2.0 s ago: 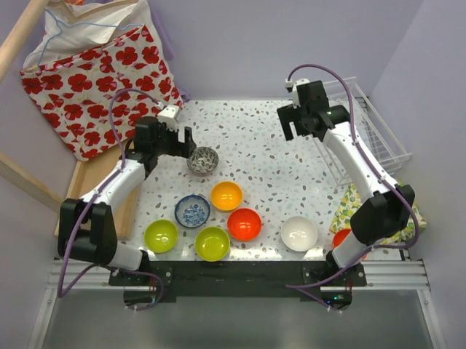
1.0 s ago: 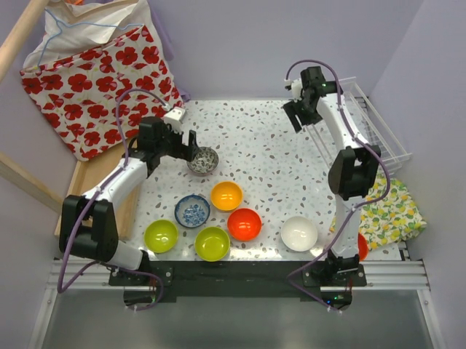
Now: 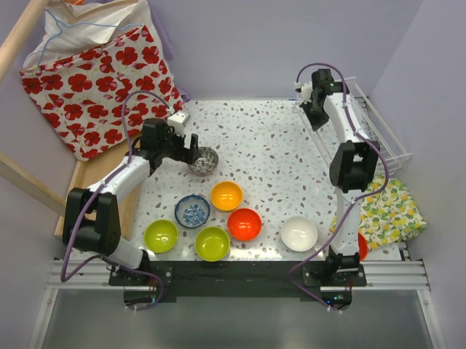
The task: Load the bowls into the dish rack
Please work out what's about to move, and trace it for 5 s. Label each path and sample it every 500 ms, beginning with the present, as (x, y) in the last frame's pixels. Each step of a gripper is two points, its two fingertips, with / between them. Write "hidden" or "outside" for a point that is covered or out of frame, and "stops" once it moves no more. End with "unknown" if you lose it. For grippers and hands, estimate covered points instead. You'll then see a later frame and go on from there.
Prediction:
white wire dish rack: (352, 132) (352, 132) (341, 131) (333, 129) (332, 129) (332, 129) (332, 129) (332, 129) (332, 129) (331, 128) (326, 125)
robot's left gripper: (181, 146)/(200, 154) (182, 147)/(201, 155) (183, 147)/(202, 156) (184, 150)/(203, 158) (185, 154)/(203, 161) (190, 152)/(208, 161) (205, 120)/(222, 129) (215, 132)/(231, 141) (213, 137)/(228, 146) (217, 141)/(232, 151) (217, 146)/(233, 157)
robot's right gripper: (314, 129)/(315, 129) (315, 129)/(315, 129) (307, 134)/(307, 134) (304, 132)/(305, 132) (304, 109)/(304, 109) (305, 124)/(318, 112) (328, 121)/(349, 113) (370, 121)/(388, 124) (378, 142)/(391, 148) (379, 154)/(380, 155) (375, 146)/(375, 146)

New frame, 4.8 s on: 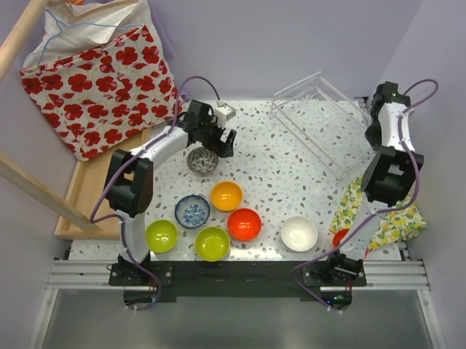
white wire dish rack: (330, 126) (317, 123) (301, 131) (290, 137) stops
robot's left gripper: (218, 144)/(233, 155) (215, 149)/(230, 160) (212, 151)/(228, 162) (212, 147)/(228, 159) (213, 143)/(229, 155) (213, 142)/(229, 154) (205, 138)/(222, 153) (188, 150)/(205, 166) (148, 163)/(170, 176) (113, 159)/(143, 167) (107, 161)/(136, 164)
robot's right gripper: (377, 149)/(377, 149) (368, 133)/(368, 133) (352, 139)/(352, 139) (345, 134)/(345, 134) (342, 126)/(342, 126) (335, 126)/(343, 126) (341, 118)/(359, 115) (298, 147)/(311, 133) (243, 155)/(250, 137) (209, 160)/(214, 146) (196, 169)/(201, 155)

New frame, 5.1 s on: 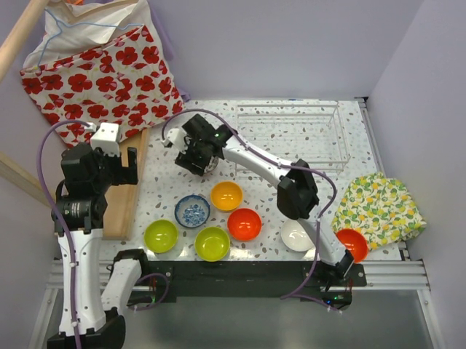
pink bowl with dark patterned interior: (202, 161) (202, 161) (202, 159) (209, 143) (240, 83) (252, 95) (264, 107) (273, 117) (278, 119) (283, 120) (285, 124)
robot's left gripper: (106, 161)/(136, 164) (109, 161)/(138, 164) (112, 162)/(141, 166) (118, 157)/(146, 162) (159, 125)/(180, 134) (206, 117)/(225, 125) (227, 128)/(246, 135) (228, 131)/(247, 140) stops
robot's right gripper: (194, 172)/(199, 157) (196, 176)/(201, 162) (197, 170)/(198, 168) (195, 163)/(195, 163) (244, 83)/(244, 83) (275, 103)/(275, 103) (282, 105)/(282, 105) (273, 110)/(273, 110) (275, 109)/(275, 109) (292, 112)/(294, 116) (296, 112)/(301, 117)

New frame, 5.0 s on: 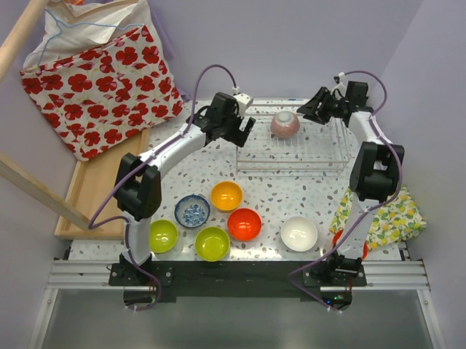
pink bowl with dark patterned interior: (285, 124) (299, 129) stops
blue and white floral bowl: (192, 211) (192, 211) (192, 211) (192, 211) hidden hidden hidden (221, 137) (254, 118) (275, 115) (278, 119)
robot's left gripper: (226, 129)/(246, 140) (221, 112)/(242, 123) (166, 118)/(191, 127) (138, 123)/(165, 135) (123, 131)/(151, 139) (119, 130)/(148, 137) (121, 130)/(150, 137) (142, 105)/(169, 115) (195, 119)/(214, 133) (235, 119)/(250, 134) (244, 121)/(258, 136)
robot's right gripper: (298, 111)/(304, 116) (291, 126)/(300, 126) (225, 180)/(227, 168) (199, 210)/(199, 197) (186, 229)/(186, 215) (189, 230)/(189, 220) (186, 222)/(186, 222) (208, 149)/(208, 149) (250, 116)/(250, 116) (277, 107)/(277, 107) (285, 108)/(285, 108)

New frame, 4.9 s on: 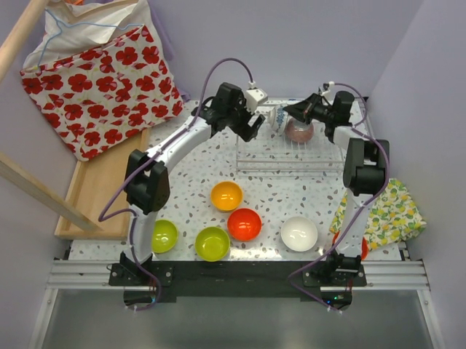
pink bowl with dark patterned interior: (299, 129) (299, 129) (299, 129) (300, 130) (302, 130) (305, 129) (306, 129) (306, 129) (306, 129) (306, 129) (312, 129)
blue and white floral bowl: (278, 119) (279, 119) (281, 121) (282, 122) (286, 122) (289, 120) (291, 121) (290, 121) (290, 121) (290, 122) (297, 124)
robot's left gripper: (243, 120)/(257, 135) (245, 122)/(260, 137) (259, 125)/(259, 125) (266, 118)/(266, 118) (278, 122)/(278, 122) (282, 120)/(282, 120) (287, 122)/(287, 122) (275, 124)/(275, 124) (248, 127)/(248, 127) (243, 135)/(243, 135) (242, 135)/(242, 135)
robot's right gripper: (284, 109)/(284, 109) (285, 110)/(285, 110) (287, 112)/(287, 112) (288, 114)/(288, 114) (300, 115)/(302, 119) (309, 115)/(313, 119) (310, 114)/(315, 118) (302, 109)/(304, 109) (275, 104)/(275, 104) (286, 111)/(286, 111) (297, 112)/(297, 112)

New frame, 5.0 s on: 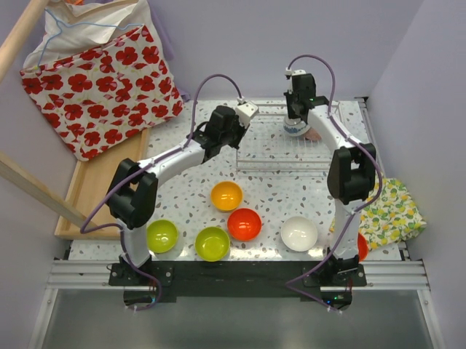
pink bowl with dark patterned interior: (312, 129) (321, 129) (322, 129) hidden hidden hidden hidden hidden hidden hidden hidden
blue and white floral bowl: (296, 124) (317, 126) (321, 127) stops
red-orange bowl: (350, 245) (350, 245) (350, 245) (350, 245) (350, 245) (350, 245) (350, 245) (350, 245) (350, 245) (350, 245) (347, 229)
robot's left gripper: (242, 135)/(242, 135) (242, 134)/(242, 134) (244, 132)/(244, 132) (225, 105)/(244, 121) (196, 146)/(211, 166) (178, 163)/(191, 184) (184, 167)/(196, 188) (183, 169)/(195, 190) (180, 166)/(191, 187) stops
robot's right gripper: (296, 113)/(296, 113) (318, 114)/(318, 114) (326, 115)/(328, 114) (314, 122)/(330, 117) (313, 163)/(326, 150) (331, 199)/(343, 186) (348, 215)/(354, 199) (357, 220)/(359, 206) (352, 234)/(351, 220) (349, 239)/(348, 228) (348, 222)/(348, 222)

